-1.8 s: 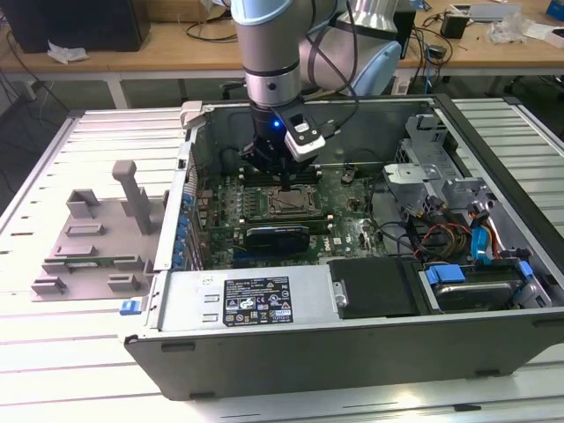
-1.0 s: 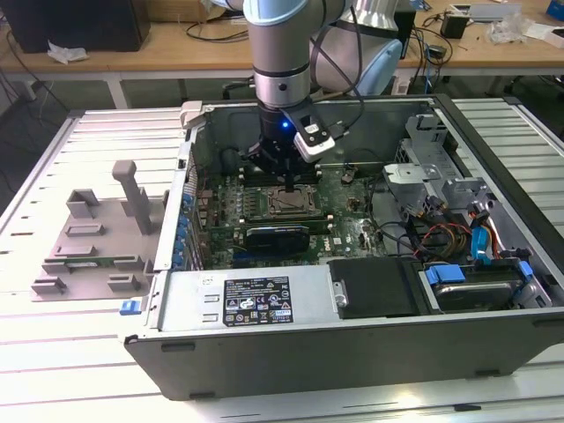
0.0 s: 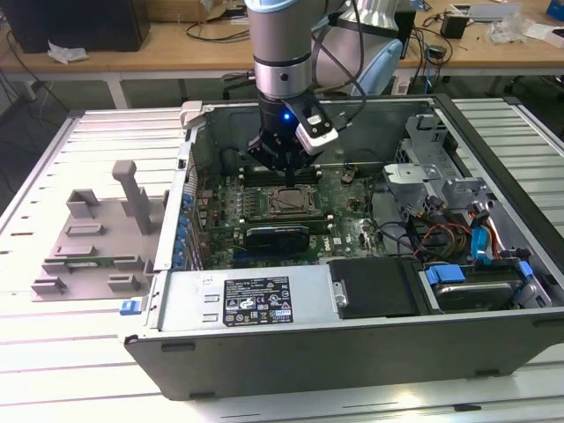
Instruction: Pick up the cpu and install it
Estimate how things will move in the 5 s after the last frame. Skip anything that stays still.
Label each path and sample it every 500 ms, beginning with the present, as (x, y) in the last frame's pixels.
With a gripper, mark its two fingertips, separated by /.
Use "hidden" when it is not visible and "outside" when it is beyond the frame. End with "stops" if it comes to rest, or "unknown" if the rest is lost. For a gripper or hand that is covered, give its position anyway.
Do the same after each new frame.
gripper: (290, 186)/(290, 186) (291, 182)/(290, 182) (291, 182)/(290, 182) (291, 183)/(290, 183) (291, 185)/(290, 185) (291, 187)/(291, 187) (291, 192)/(291, 192) (292, 196)/(292, 196) (292, 200)/(292, 200) (292, 203)/(292, 203) (287, 205)/(286, 205)

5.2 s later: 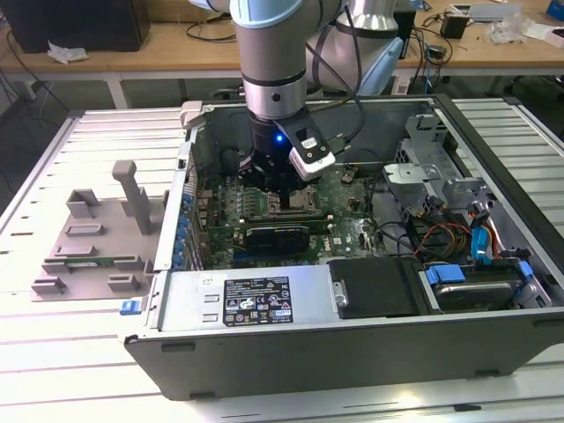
gripper: (285, 206)/(285, 206) (283, 207)/(283, 207) (281, 209)/(281, 209) (280, 210)/(279, 210) (278, 211)/(278, 211) (275, 212)/(275, 212) stops

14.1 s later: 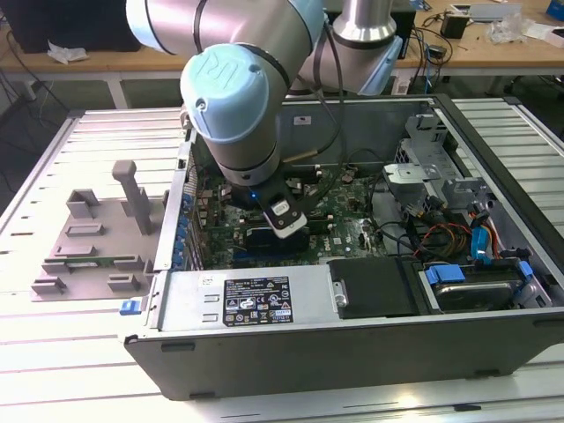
gripper: (269, 211)/(268, 211) (267, 212)/(267, 212) (267, 211)/(267, 211) (267, 205)/(267, 205) (267, 202)/(267, 202) (268, 210)/(268, 210) (277, 212)/(276, 212) (285, 209)/(284, 209) (288, 202)/(287, 202) (290, 195)/(290, 195) (293, 195)/(292, 195)

